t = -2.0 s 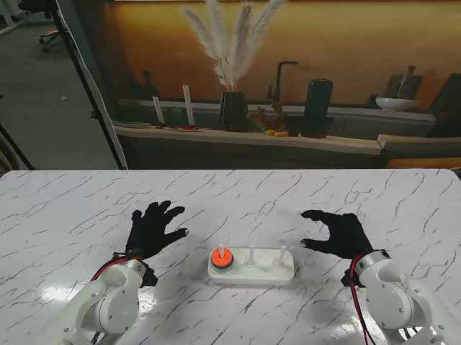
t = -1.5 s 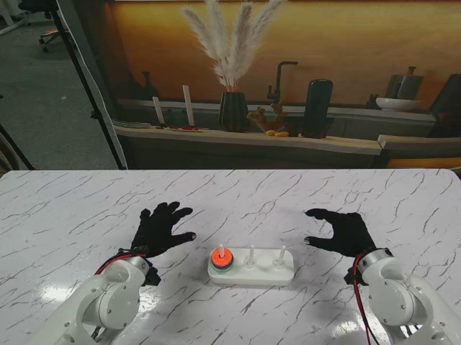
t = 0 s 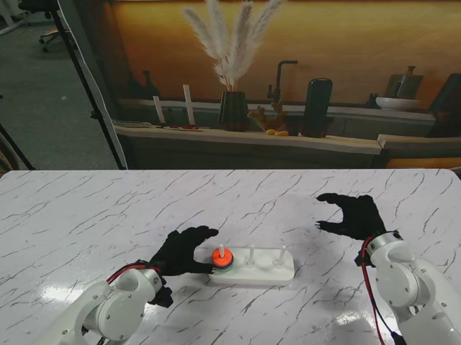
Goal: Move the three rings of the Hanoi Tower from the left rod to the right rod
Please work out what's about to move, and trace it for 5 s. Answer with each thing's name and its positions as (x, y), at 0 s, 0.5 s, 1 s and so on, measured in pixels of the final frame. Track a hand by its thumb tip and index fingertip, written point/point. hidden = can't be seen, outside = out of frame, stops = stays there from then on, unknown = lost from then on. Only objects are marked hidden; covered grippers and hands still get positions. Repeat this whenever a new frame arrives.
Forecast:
orange ring: (222, 257) (222, 257) (222, 257) (222, 257) (222, 255) (222, 251) (220, 245) (220, 237) (231, 236) (248, 236) (267, 244)
left hand: (214, 270)/(218, 232) (215, 270)/(220, 236) (217, 270)/(222, 240) (218, 270)/(225, 244) (220, 268)/(224, 242) (220, 264)/(224, 239) (219, 258)/(222, 232) (217, 251)/(221, 226) (228, 250)/(234, 224) (244, 250)/(252, 224) (262, 257)/(272, 232)
right hand: (316, 224)/(316, 198) (316, 224)/(317, 198) (317, 225)/(318, 199) (318, 225)/(318, 199) (317, 226)/(318, 200) (317, 226)/(318, 200) (317, 226)/(318, 201) (316, 227)/(317, 202) (318, 227)/(319, 202) (321, 224)/(323, 201) (325, 224)/(327, 201)

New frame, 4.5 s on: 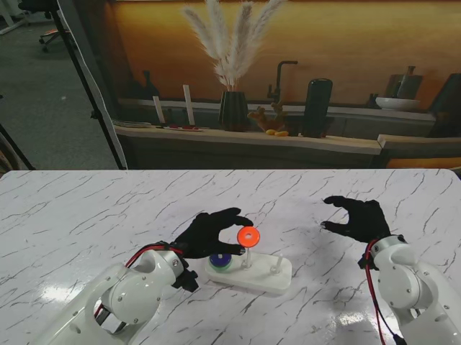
orange ring: (249, 236) (267, 244) (278, 247) (281, 250) (280, 250) (280, 251) (280, 252) (280, 254) (280, 255) (280, 257) (278, 265)
left hand: (244, 250)/(252, 224) (262, 257)/(272, 232) (273, 260)/(283, 236) (275, 262)/(286, 238) (275, 263)/(285, 239) (275, 264)/(285, 241) (274, 266)/(285, 242) (274, 266)/(285, 243) (274, 267)/(285, 244) (274, 268)/(284, 246) (271, 274)/(283, 241)
right hand: (321, 224)/(323, 201) (325, 224)/(327, 201) (328, 225)/(331, 202) (330, 226)/(333, 203) stops

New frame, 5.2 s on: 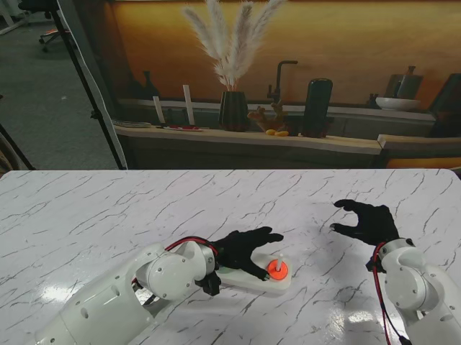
left hand: (269, 277)/(282, 237) (259, 257)/(269, 213) (237, 259)/(244, 217) (221, 263)/(227, 223) (219, 271)/(225, 233) (218, 274)/(224, 240) (217, 271)/(222, 243) (217, 269)/(222, 242) (217, 269)/(223, 242) (218, 273)/(225, 242) (221, 274)/(227, 242)

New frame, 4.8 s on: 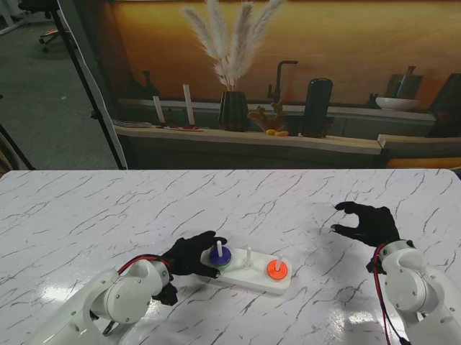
dark blue ring: (220, 257) (220, 257) (220, 256) (220, 252) (219, 247) (218, 240) (221, 237) (231, 238) (243, 243) (248, 248) (248, 249)
left hand: (220, 274)/(226, 241) (222, 275)/(228, 243) (221, 270)/(228, 244) (221, 266)/(227, 240) (221, 261)/(227, 235) (221, 254)/(226, 229) (222, 252)/(229, 225) (231, 253)/(240, 226) (242, 258)/(252, 232) (248, 263)/(259, 237) (247, 265)/(259, 239)

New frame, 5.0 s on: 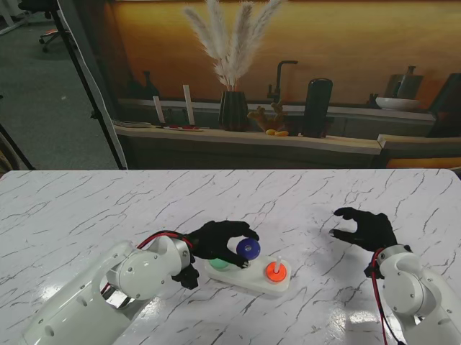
dark blue ring: (248, 249) (249, 249) (249, 248) (248, 246) (248, 245) (249, 246) (249, 249) (248, 262) stops
left hand: (247, 265)/(259, 239) (249, 265)/(259, 238) (249, 264)/(259, 238) (249, 262)/(258, 236) (249, 260)/(257, 234) (249, 261)/(258, 234) (249, 265)/(259, 236) (247, 266)/(258, 229) (245, 259)/(254, 220) (233, 247)/(240, 208) (215, 237)/(215, 200)
right hand: (330, 232)/(333, 213) (330, 233)/(333, 214) (330, 234)/(333, 215) (330, 234)/(333, 215) (330, 234)/(333, 215) (330, 234)/(333, 215) (330, 234)/(333, 216) (330, 235)/(334, 216) (330, 235)/(333, 216) (328, 236)/(331, 217) (313, 249)/(310, 222)

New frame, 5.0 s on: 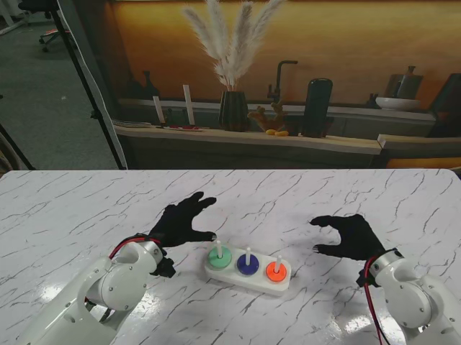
left hand: (215, 237)/(215, 200) (209, 235)/(207, 199) (207, 235)/(204, 200) (207, 236)/(203, 201) (206, 236)/(203, 202) (206, 237)/(202, 203) (205, 237)/(201, 203) stops
right hand: (313, 249)/(310, 222) (295, 268)/(287, 237) (285, 280)/(274, 245) (283, 284)/(269, 251) (282, 288)/(268, 256) (281, 284)/(269, 259) (282, 279)/(269, 259) (283, 280)/(269, 259) (283, 282)/(267, 259) stops

